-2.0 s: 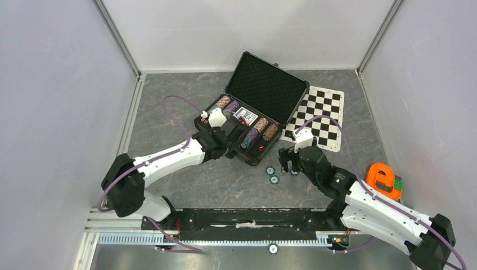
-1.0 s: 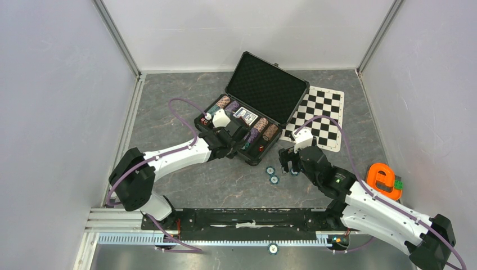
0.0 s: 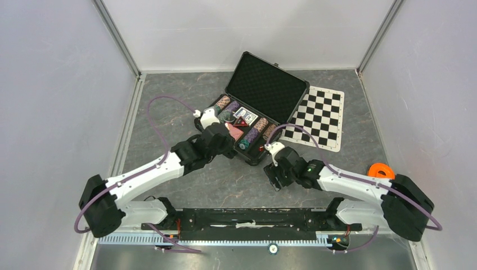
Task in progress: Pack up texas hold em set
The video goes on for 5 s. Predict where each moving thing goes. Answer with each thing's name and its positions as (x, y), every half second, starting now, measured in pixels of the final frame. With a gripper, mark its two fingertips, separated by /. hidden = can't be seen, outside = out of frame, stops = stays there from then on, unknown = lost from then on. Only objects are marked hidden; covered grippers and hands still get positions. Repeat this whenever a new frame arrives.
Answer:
left gripper: (230, 151)/(233, 142) (225, 152)/(223, 139) (222, 152)/(219, 138) (232, 152)/(229, 137) (241, 147)/(238, 138) (243, 144)/(241, 139) (238, 144)/(237, 140) (233, 145)/(233, 142) (235, 148)/(236, 145) (237, 148)/(238, 145) (240, 148)/(241, 144)
right gripper: (275, 189)/(283, 183) (271, 188)/(280, 182) (272, 185)/(276, 181) (269, 176)/(273, 174) (257, 159)/(262, 157) (250, 148)/(255, 146) (257, 152)/(263, 151) (263, 157)/(271, 155) (271, 158)/(280, 157) (277, 158)/(287, 157) (279, 159)/(289, 159)

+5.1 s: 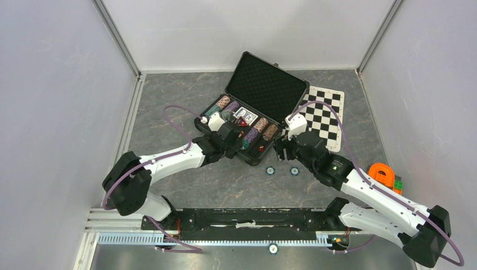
teal poker chip: (271, 171) (271, 171) hidden hidden hidden hidden (243, 191) stops
left gripper: (240, 148)/(241, 144) (236, 149)/(238, 142) (228, 147)/(226, 135) (223, 148)/(219, 135) (222, 149)/(218, 136) (224, 149)/(220, 136) (229, 145)/(226, 131) (231, 160)/(230, 142) (236, 171)/(237, 157) stops
right gripper: (279, 160)/(289, 159) (277, 168)/(287, 166) (272, 179)/(281, 174) (267, 178)/(276, 172) (268, 175)/(273, 171) (268, 174)/(273, 170) (267, 173)/(274, 168) (280, 175)/(289, 170) (292, 175)/(300, 169) stops

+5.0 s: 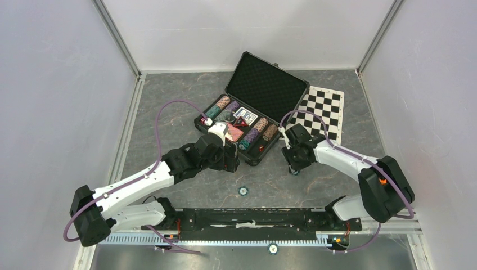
teal poker chip: (243, 191) (243, 191) (243, 191) (243, 191) (243, 191) hidden hidden hidden (262, 184) stops
teal poker chip: (294, 171) (248, 175) (200, 216) stops
left gripper: (236, 171)/(237, 157) (237, 146)/(236, 129) (231, 139)/(227, 122) (223, 161)/(218, 143) (215, 175)/(208, 155) (210, 173)/(197, 155) (209, 172)/(194, 155) (210, 172)/(196, 154) (215, 172)/(202, 152) (219, 170)/(207, 151) (220, 169)/(206, 150)
right gripper: (292, 173)/(297, 169) (280, 153)/(284, 151) (269, 164)/(276, 159) (255, 184)/(263, 178) (241, 196)/(250, 190) (238, 198)/(248, 192) (239, 196)/(246, 191) (249, 191)/(253, 188) (266, 185)/(271, 183) (265, 184)/(273, 181) (256, 190)/(265, 185)

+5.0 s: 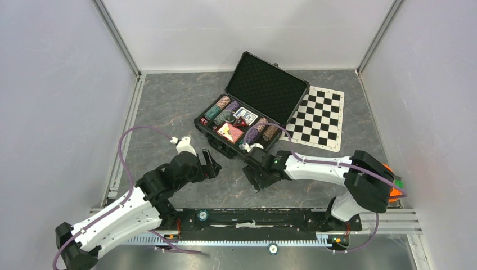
teal poker chip: (262, 184) hidden (262, 184) (262, 184) (263, 184) (262, 183) hidden hidden (253, 189) stops
right gripper: (256, 190)/(265, 185) (257, 190)/(265, 184) (258, 189)/(265, 184) (259, 187)/(264, 184) (261, 185)/(266, 181) (258, 186)/(267, 181) (258, 189)/(266, 183) (261, 186)/(266, 183) (264, 182)/(269, 179) (258, 184)/(267, 180) (250, 193)/(258, 187)

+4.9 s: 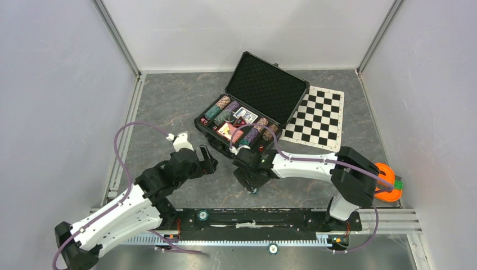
teal poker chip: (253, 189) hidden hidden hidden hidden hidden hidden hidden hidden hidden (234, 139)
left gripper: (216, 164)/(204, 145) (213, 163)/(199, 145) (211, 162)/(197, 145) (219, 159)/(208, 141) (230, 143)/(221, 126) (238, 133)/(231, 119) (242, 131)/(235, 119) (244, 132)/(239, 122) (245, 132)/(242, 126) (244, 134)/(242, 130) (235, 138)/(235, 135)
right gripper: (250, 192)/(259, 186) (251, 193)/(258, 188) (252, 192)/(257, 189) (255, 170)/(260, 168) (251, 151)/(255, 149) (248, 139)/(252, 137) (247, 137)/(251, 135) (248, 136)/(252, 134) (249, 135)/(253, 134) (251, 139)/(258, 135) (267, 145)/(276, 143)

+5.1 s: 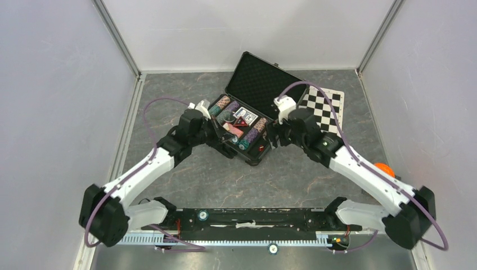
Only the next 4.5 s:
teal poker chip: (234, 139) (232, 151) hidden hidden hidden hidden (242, 147) stops
left gripper: (233, 139)/(233, 136) (232, 152)/(233, 148) (237, 149)/(239, 146) (241, 148)/(242, 145) (242, 148)/(244, 145) (242, 150)/(245, 144) (234, 155)/(237, 146) (214, 180)/(223, 177) (198, 200)/(214, 198) (192, 211)/(210, 210)
right gripper: (271, 147)/(281, 145) (286, 158)/(297, 159) (290, 159)/(302, 161) (291, 160)/(302, 162) (291, 160)/(302, 162) (290, 160)/(301, 162) (289, 162)/(300, 163) (286, 164)/(298, 165) stops

